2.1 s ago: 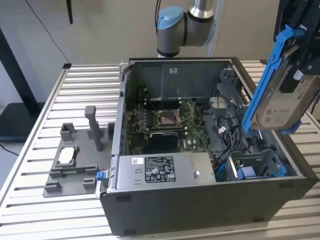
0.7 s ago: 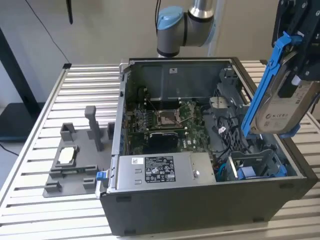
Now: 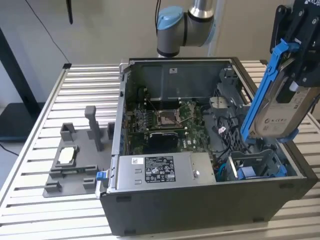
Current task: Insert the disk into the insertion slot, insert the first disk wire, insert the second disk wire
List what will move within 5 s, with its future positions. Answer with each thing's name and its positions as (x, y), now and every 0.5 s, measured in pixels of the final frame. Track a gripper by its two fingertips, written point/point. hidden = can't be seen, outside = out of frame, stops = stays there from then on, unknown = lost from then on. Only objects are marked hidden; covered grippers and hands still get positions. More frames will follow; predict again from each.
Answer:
hard disk in blue caddy: (287, 95) (286, 98) (285, 101) (285, 104) (285, 107) (284, 110) (282, 113) (281, 116) (278, 119) (276, 122) (274, 124)
black two-finger gripper: (282, 102)/(276, 91) (282, 105)/(276, 94) (281, 107)/(275, 96) (281, 110)/(274, 99) (281, 113)/(274, 102) (280, 116)/(273, 105) (279, 119)/(272, 108) (277, 122)/(271, 111) (274, 124)/(269, 113) (272, 127)/(266, 116) (270, 129)/(264, 118)

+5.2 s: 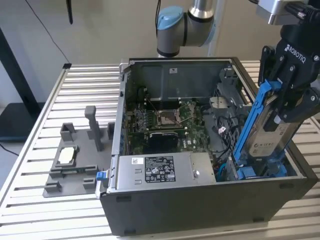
hard disk in blue caddy: (273, 125) (272, 128) (271, 130) (270, 132) (268, 135) (266, 138) (265, 141) (264, 143) (263, 144) (262, 146) (261, 147)
black two-finger gripper: (269, 130)/(263, 119) (268, 133)/(263, 122) (267, 135)/(262, 124) (267, 137)/(261, 126) (265, 140)/(260, 128) (263, 142)/(258, 131) (262, 145)/(257, 133) stops

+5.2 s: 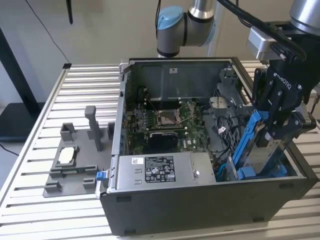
hard disk in blue caddy: (261, 148) (259, 146) (257, 152) (253, 163) (246, 179) stops
black two-finger gripper: (262, 146)/(255, 133) (259, 145)/(254, 131) (260, 145)/(253, 130) (261, 145)/(253, 128) (262, 145)/(253, 125) (264, 141)/(255, 123) (267, 138)/(258, 121) (270, 135)/(260, 119) (272, 134)/(261, 118) stops

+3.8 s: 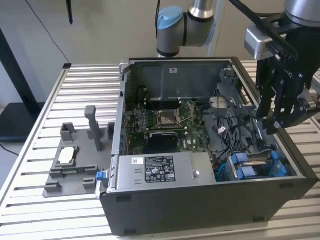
black two-finger gripper: (271, 134)/(261, 118) (272, 134)/(261, 118) (273, 134)/(262, 118) (274, 134)/(262, 119) (275, 134)/(262, 119) (273, 133)/(263, 121) (267, 130)/(265, 127) (267, 130)/(265, 128) (266, 130)/(265, 128) (266, 130)/(265, 128) (265, 132)/(263, 130)

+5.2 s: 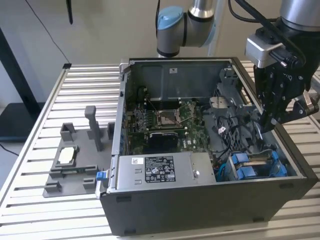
black two-finger gripper: (264, 133)/(262, 130) (263, 135)/(261, 133) (262, 137)/(260, 135) (261, 140)/(259, 138) (260, 142)/(258, 140) (259, 145)/(258, 143) (259, 146)/(258, 144) (260, 146)/(258, 144) (261, 147)/(259, 145) stops

